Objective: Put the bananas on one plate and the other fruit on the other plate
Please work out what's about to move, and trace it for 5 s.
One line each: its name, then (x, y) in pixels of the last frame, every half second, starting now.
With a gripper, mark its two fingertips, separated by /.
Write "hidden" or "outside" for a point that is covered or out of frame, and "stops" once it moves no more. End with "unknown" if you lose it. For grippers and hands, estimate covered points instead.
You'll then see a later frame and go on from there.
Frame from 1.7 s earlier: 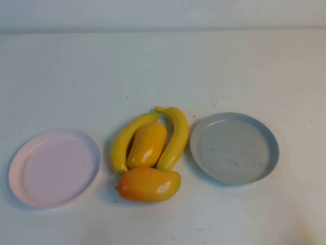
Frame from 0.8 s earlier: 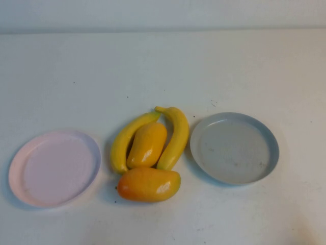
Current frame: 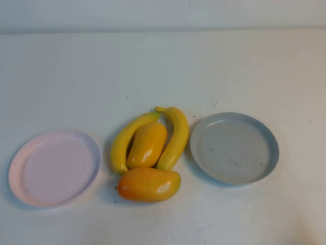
robot's left gripper: outside outside outside outside outside outside (5, 201)/(5, 201) (87, 174)/(87, 174) (144, 191)/(145, 192) (141, 171)/(148, 203) (146, 171)/(151, 203)

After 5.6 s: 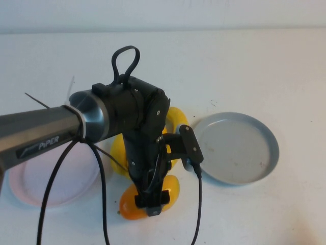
orange-red mango: (149, 197) (93, 157) (63, 147) (51, 156) (47, 163) (47, 160) (47, 162) (45, 161) stops
yellow mango: (147, 146) (147, 146) (147, 146) (147, 146) (147, 146) (147, 146) (147, 146) (148, 146) (149, 147) (149, 145) (131, 135)
robot's left gripper: (146, 182)/(151, 207) (102, 139)/(120, 159) (38, 136)/(61, 144) (38, 150)/(62, 158) (30, 150)/(61, 158) (85, 132)/(116, 143) (131, 134)/(160, 147) (134, 137)/(162, 149) (135, 143)/(163, 155) (138, 145)/(160, 154) (112, 123)/(137, 131)

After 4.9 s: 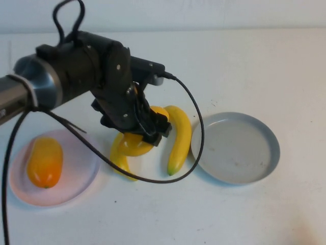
orange-red mango: (45, 162) (44, 162) (43, 162) (33, 163) (33, 166) stops
yellow mango: (144, 131) (81, 153) (76, 164) (76, 172) stops
robot's left gripper: (126, 129)/(150, 137) (68, 152)/(96, 156) (62, 163)/(90, 167) (57, 164)/(90, 168) (42, 147)/(43, 147) (20, 184)/(20, 184) (22, 166)/(22, 166) outside outside outside outside

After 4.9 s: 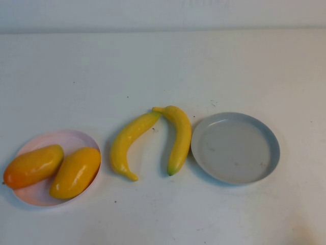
yellow banana: (180, 136) (180, 136) (180, 136) (180, 136) (180, 136) (180, 136) (178, 135) (181, 121) (188, 99) (242, 120) (256, 145)
yellow banana: (127, 143) (127, 143) (127, 143) (127, 143) (127, 143) (127, 143) (127, 143) (124, 146) (120, 150) stops
robot's right gripper: outside outside outside outside (229, 170)/(232, 169) (171, 150)/(192, 144) (169, 129)/(187, 122) (175, 129)/(187, 124) (176, 89)/(190, 86) (247, 115)/(263, 114) (253, 139)/(268, 139)

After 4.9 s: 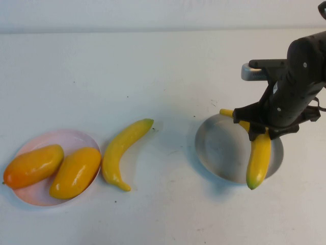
yellow banana: (119, 151) (119, 151) (119, 151) (118, 150) (114, 144) (113, 143) (140, 137) (173, 130) (206, 123) (218, 128) (216, 137)
robot's right gripper: (253, 135)/(269, 135) (249, 141)/(270, 141) (148, 131)/(170, 130) (117, 149)/(138, 150) (110, 143)/(130, 145) (103, 133)/(124, 134) (106, 143)/(126, 143) (127, 127)/(143, 126) (198, 123)/(214, 127) (208, 128)/(223, 133) (215, 141)/(237, 146)

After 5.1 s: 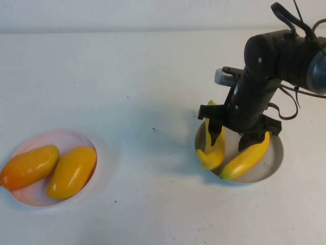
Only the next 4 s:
robot's right gripper: (215, 142)/(238, 147) (247, 137)/(259, 139) outside outside outside outside outside stops

